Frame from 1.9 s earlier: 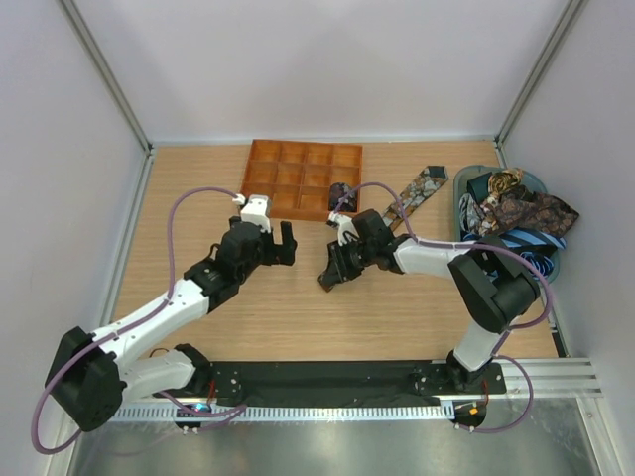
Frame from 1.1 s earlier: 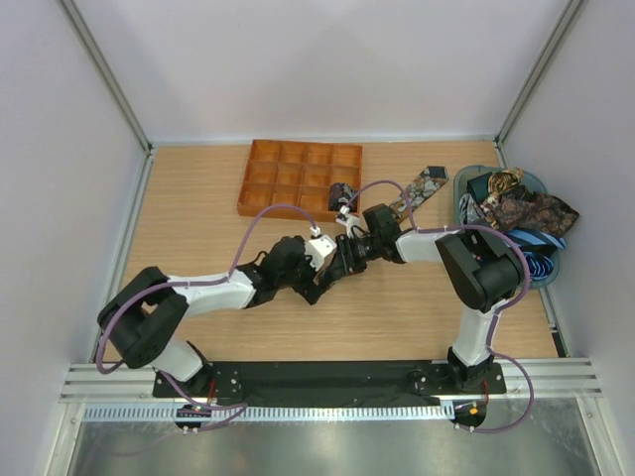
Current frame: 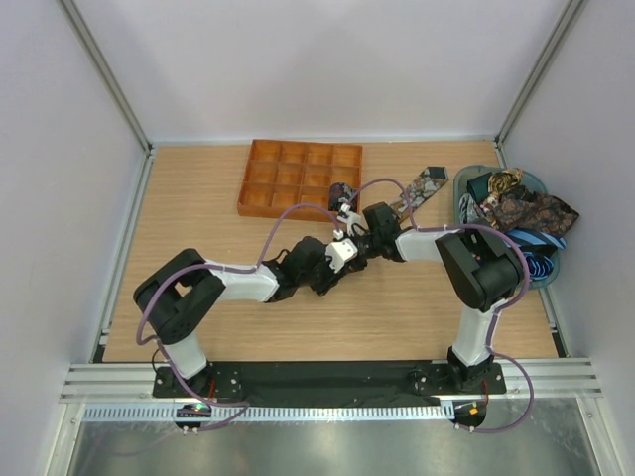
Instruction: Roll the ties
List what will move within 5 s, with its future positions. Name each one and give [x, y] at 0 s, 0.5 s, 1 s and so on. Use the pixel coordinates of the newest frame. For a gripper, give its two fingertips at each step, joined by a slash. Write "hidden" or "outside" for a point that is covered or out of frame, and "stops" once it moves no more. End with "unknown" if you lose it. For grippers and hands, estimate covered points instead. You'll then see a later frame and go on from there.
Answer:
robot's left gripper: [329, 271]/[336, 281] [328, 273]/[335, 282] [330, 272]/[336, 280] [326, 267]/[340, 285] [334, 269]/[339, 276] [332, 269]/[338, 276] [331, 266]/[337, 272] [328, 266]/[335, 271] [325, 269]/[332, 274] [321, 275]/[328, 280] [319, 280]/[326, 285]
robot's right gripper: [325, 275]/[330, 275] [327, 274]/[336, 272] [333, 271]/[342, 269] [334, 271]/[337, 271] [334, 269]/[339, 269] [341, 267]/[354, 266] [364, 263]/[379, 266] [349, 275]/[363, 269] [322, 316]/[332, 300] [303, 307]/[308, 291] [310, 293]/[314, 276]

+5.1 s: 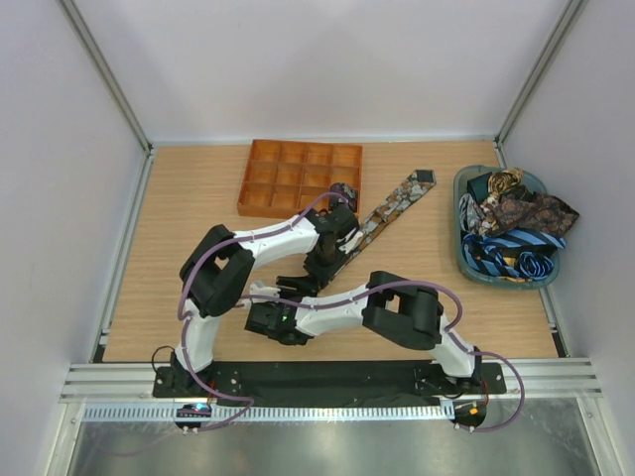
robot's left gripper: [318, 281]/[325, 287] [316, 280]/[326, 287] [308, 239]/[337, 258] [260, 223]/[296, 228] [248, 234]/[284, 234] [283, 254]/[310, 272] [305, 255]/[327, 279] [315, 259]/[334, 284] [321, 269]/[328, 278] [321, 270]/[327, 278] [318, 266]/[330, 283]
robot's right gripper: [312, 291]/[315, 274] [315, 287]/[317, 280] [313, 293]/[315, 285] [313, 296]/[317, 288] [313, 290]/[318, 284] [318, 277]/[323, 274] [320, 273]/[324, 272] [320, 271]/[324, 270] [322, 268]/[326, 268] [323, 268]/[327, 267] [326, 264]/[331, 264]

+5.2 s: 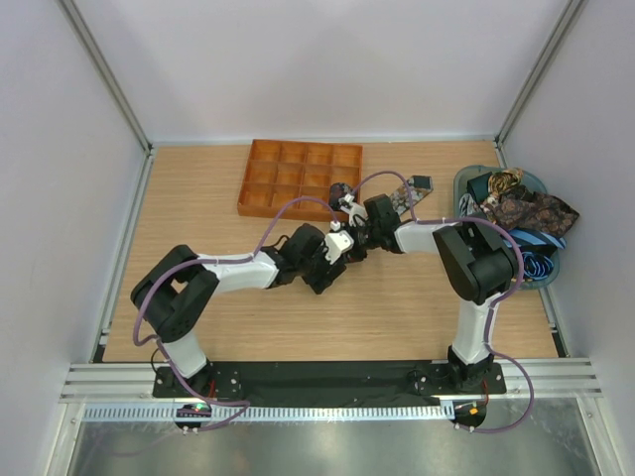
robot's left gripper: [317, 264]/[331, 283] [321, 257]/[334, 275] [328, 261]/[334, 271] [329, 262]/[335, 271] [328, 260]/[334, 268] [327, 263]/[334, 270] [325, 265]/[332, 272] [325, 267]/[332, 273] [325, 268]/[332, 274] [322, 270]/[330, 276] [321, 271]/[328, 277]
robot's right gripper: [326, 263]/[331, 263] [326, 263]/[331, 263] [328, 263]/[332, 263] [333, 258]/[343, 259] [360, 251]/[369, 255] [350, 273]/[363, 266] [307, 311]/[318, 295] [300, 296]/[307, 276] [310, 280]/[316, 262] [315, 278]/[319, 263] [320, 275]/[322, 268]

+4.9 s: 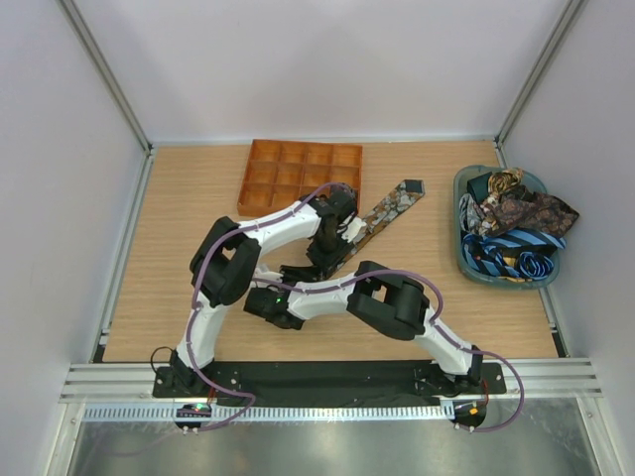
robot's left gripper: [321, 271]/[328, 277] [316, 268]/[331, 279] [314, 226]/[338, 242] [254, 215]/[290, 215] [249, 235]/[282, 231] [278, 246]/[308, 252] [304, 250]/[325, 273] [309, 249]/[329, 273] [319, 263]/[327, 273] [325, 271]/[332, 281] [324, 271]/[331, 280]
robot's right gripper: [320, 276]/[322, 266] [321, 275]/[323, 268] [325, 280]/[328, 273] [321, 286]/[326, 278] [318, 274]/[324, 269] [318, 267]/[322, 265] [323, 265]/[326, 265] [322, 265]/[326, 266] [322, 264]/[326, 265] [327, 271]/[333, 271] [330, 271]/[336, 271]

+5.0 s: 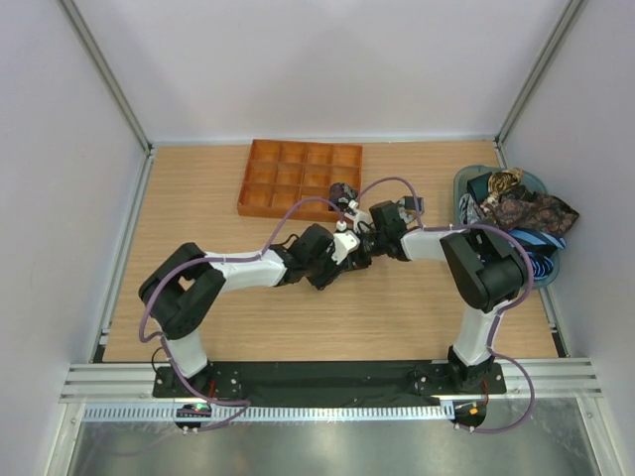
robot's left gripper: [323, 271]/[331, 280] [314, 262]/[333, 286] [326, 263]/[337, 279] [328, 267]/[334, 277] [336, 266]/[342, 275] [333, 263]/[339, 271] [333, 263]/[340, 271] [332, 263]/[339, 271] [330, 266]/[337, 273] [328, 269]/[335, 276] [325, 277]/[332, 283]
robot's right gripper: [330, 271]/[335, 271] [329, 271]/[334, 271] [329, 271]/[334, 271] [329, 266]/[339, 266] [345, 263]/[360, 263] [354, 256]/[365, 259] [360, 248]/[374, 246] [330, 302]/[343, 288] [306, 300]/[314, 282] [316, 288]/[320, 269] [318, 284]/[321, 266]

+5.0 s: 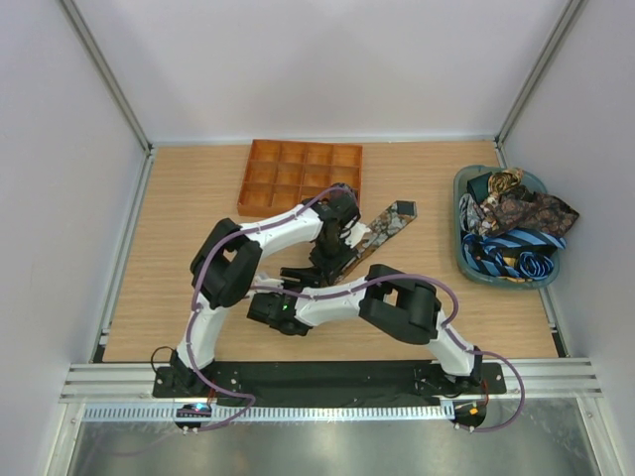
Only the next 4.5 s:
brown and grey floral tie: [369, 240] [367, 241] [366, 239] [367, 240] [367, 242] [362, 246] [359, 250] stops
robot's left gripper: [325, 277]/[332, 284] [321, 278]/[329, 284] [320, 275]/[331, 284] [316, 264]/[336, 280] [311, 215]/[339, 231] [258, 216]/[295, 219] [250, 232]/[285, 233] [296, 252]/[321, 274] [321, 251]/[337, 279] [326, 259]/[340, 286]
robot's right gripper: [318, 284]/[321, 266] [321, 283]/[323, 269] [324, 280]/[326, 271] [327, 281]/[329, 272] [328, 285]/[331, 276] [322, 288]/[329, 279] [319, 280]/[327, 274] [325, 273]/[330, 272] stops

